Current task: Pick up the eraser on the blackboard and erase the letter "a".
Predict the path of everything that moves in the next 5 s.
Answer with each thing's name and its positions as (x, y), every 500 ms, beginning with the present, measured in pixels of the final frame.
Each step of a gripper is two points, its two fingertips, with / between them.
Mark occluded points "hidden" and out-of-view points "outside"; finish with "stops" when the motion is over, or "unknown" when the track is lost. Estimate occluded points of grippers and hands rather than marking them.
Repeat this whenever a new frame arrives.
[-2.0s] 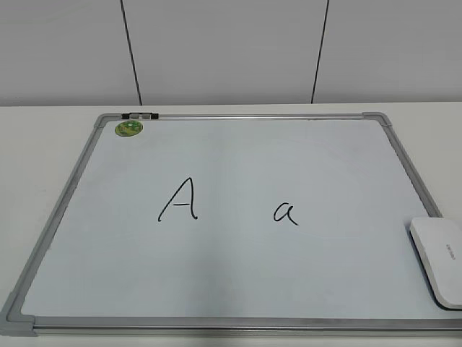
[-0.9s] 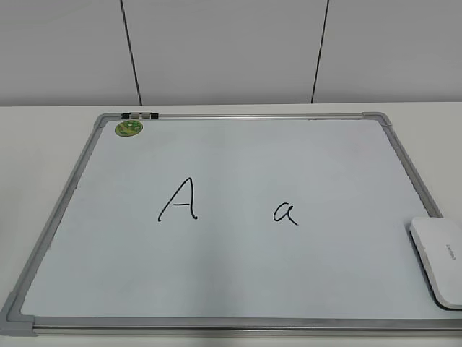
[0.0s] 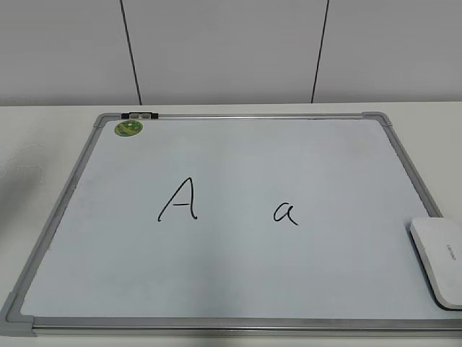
robot's left gripper: outside (7, 165)/(25, 164) (37, 187)/(53, 186) (47, 189)/(62, 188) (51, 190)/(65, 189) (55, 194)/(67, 193) (61, 193)/(63, 193) stops
robot's right gripper: outside outside outside outside outside outside outside outside outside (445, 255)/outside (426, 253)/outside

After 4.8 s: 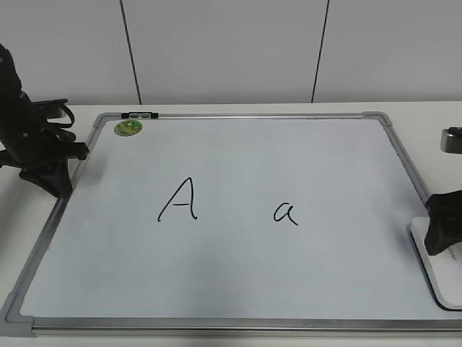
white board eraser: (443, 262) (443, 262) (443, 262) (442, 262) (428, 232) (376, 207) (338, 200) (310, 201) (279, 211) (320, 194) (360, 178)
robot's right gripper: (430, 251)/outside (420, 257)/outside (421, 260)/outside (419, 260)/(460, 263) (411, 220)/(451, 224) (352, 212)/(387, 207) (304, 195)/(335, 190) (288, 204)/(318, 197) (240, 225)/(269, 214) (219, 187)/(249, 176) (298, 137)/(331, 128)

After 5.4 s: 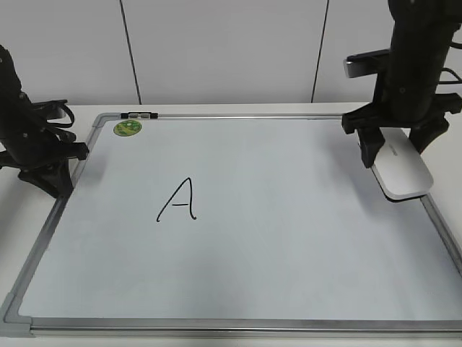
white board eraser: (396, 163) (424, 176) (425, 196) (417, 199) (412, 196) (412, 195) stops
robot's left gripper: (61, 195)/(68, 194) (61, 195)/(68, 194) (61, 195)/(68, 194) (62, 195)/(68, 194) (62, 195)/(68, 194) (62, 195)/(68, 194) (62, 195)/(68, 194) (62, 195)/(68, 194) (61, 195)/(71, 193) (35, 163)/(70, 160) (17, 157)/(54, 155)
robot's right gripper: (371, 164)/(407, 157) (404, 177)/(441, 175) (400, 192)/(435, 190) (399, 205)/(433, 203) (385, 194)/(418, 195) (384, 192)/(417, 192) (392, 191)/(425, 192) (387, 187)/(425, 188) (391, 166)/(431, 166) (395, 163)/(435, 164) (406, 131)/(445, 132)

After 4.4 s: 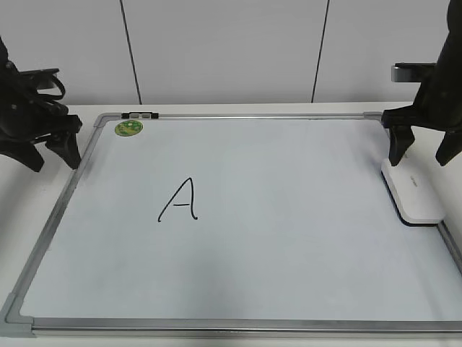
robot's left gripper: (42, 169)/(73, 166) (23, 165)/(59, 162) outside/(16, 144) outside outside outside outside outside outside outside outside
robot's right gripper: (394, 163)/(436, 163) (399, 150)/(437, 151) (409, 112)/(454, 113) (459, 153)/outside outside outside outside outside outside outside outside

